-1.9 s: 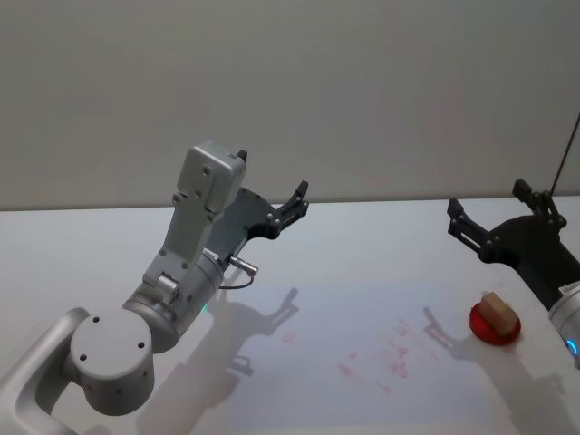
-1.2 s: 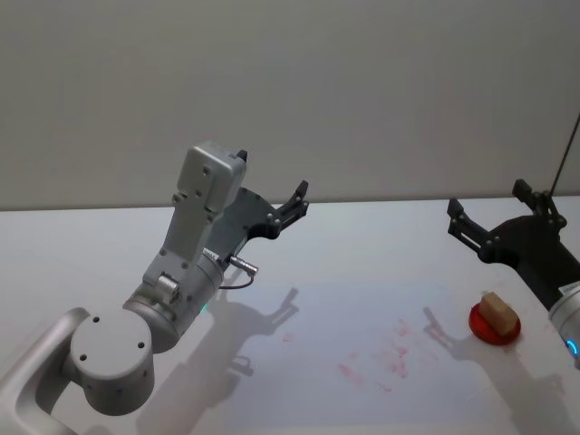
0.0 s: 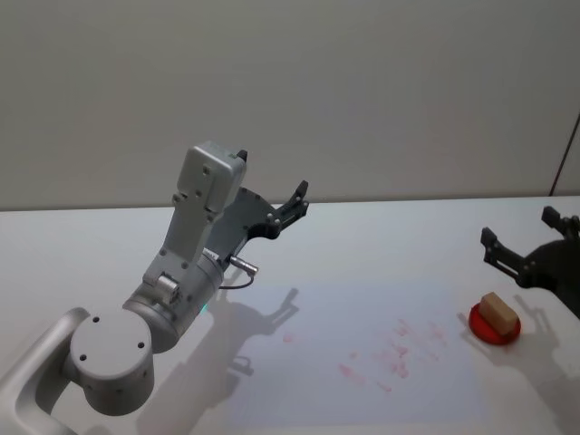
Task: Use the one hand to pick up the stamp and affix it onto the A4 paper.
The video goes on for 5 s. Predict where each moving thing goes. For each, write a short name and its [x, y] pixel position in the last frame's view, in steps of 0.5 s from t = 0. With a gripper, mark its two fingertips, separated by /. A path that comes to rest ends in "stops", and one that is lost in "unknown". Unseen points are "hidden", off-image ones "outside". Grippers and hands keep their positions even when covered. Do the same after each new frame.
robot's right gripper: [485, 237]/[542, 216] [494, 273]/[548, 248] [499, 296]/[551, 271] [490, 314]/[541, 289] [486, 318]/[536, 294] [479, 321]/[529, 299] [478, 316]/[514, 301] [489, 309]/[503, 303] stops

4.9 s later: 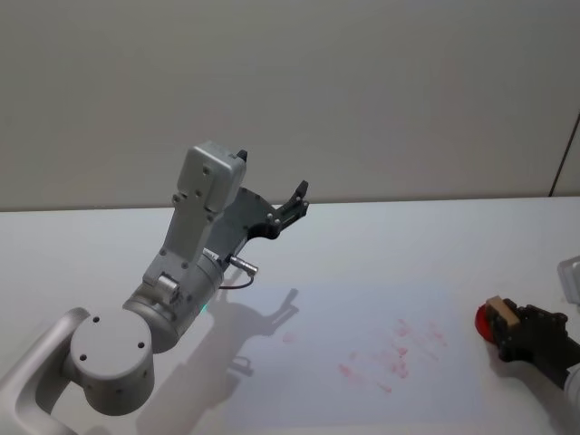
wooden stamp: [501, 316] [483, 289] [433, 271] [364, 296] [334, 320] [317, 338] [310, 354] [308, 361] [308, 364] [310, 365] [310, 360]
robot's right gripper: [491, 314]/[502, 309] [473, 287]/[485, 282] [424, 269]/[435, 263] [355, 296]/[366, 289] [319, 322]/[330, 313] [301, 337]/[311, 328] [296, 353]/[306, 344] [296, 364]/[306, 354] [298, 367]/[308, 357] stops

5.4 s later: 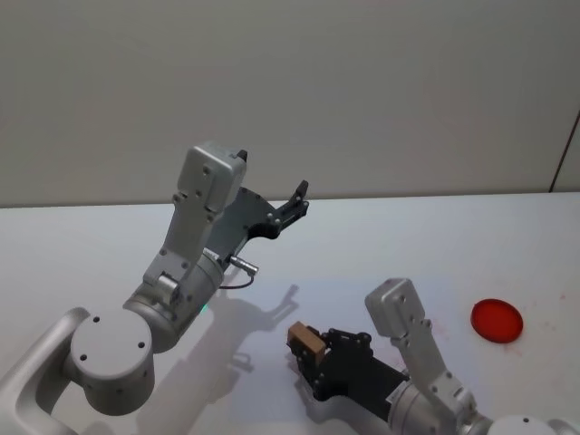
wooden stamp: [306, 343] [303, 309] [347, 272] [412, 240] [478, 231] [507, 249] [509, 270] [510, 290] [505, 302] [500, 310] [500, 312]
robot's right gripper: [295, 346]/[305, 337] [287, 312]/[298, 304] [322, 275]/[333, 268] [401, 240]/[412, 234] [471, 228]/[484, 223] [502, 250]/[514, 246] [505, 272]/[517, 267] [498, 290]/[510, 285] [494, 303]/[505, 298] [489, 310]/[500, 305] [477, 310]/[505, 296]

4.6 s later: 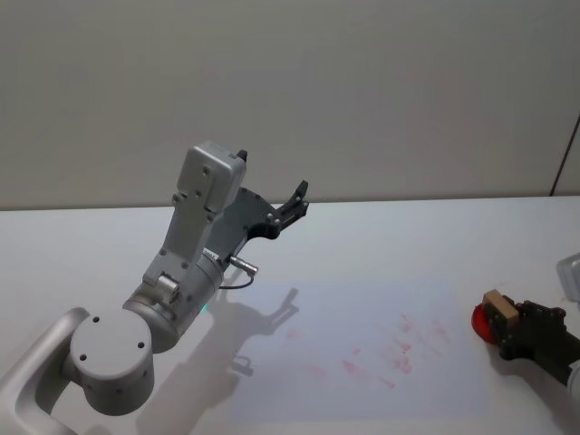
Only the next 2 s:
robot's right gripper: [489, 311]/[500, 305] [475, 309]/[507, 293] [463, 295]/[513, 273] [466, 266]/[518, 247] [479, 244]/[535, 228]

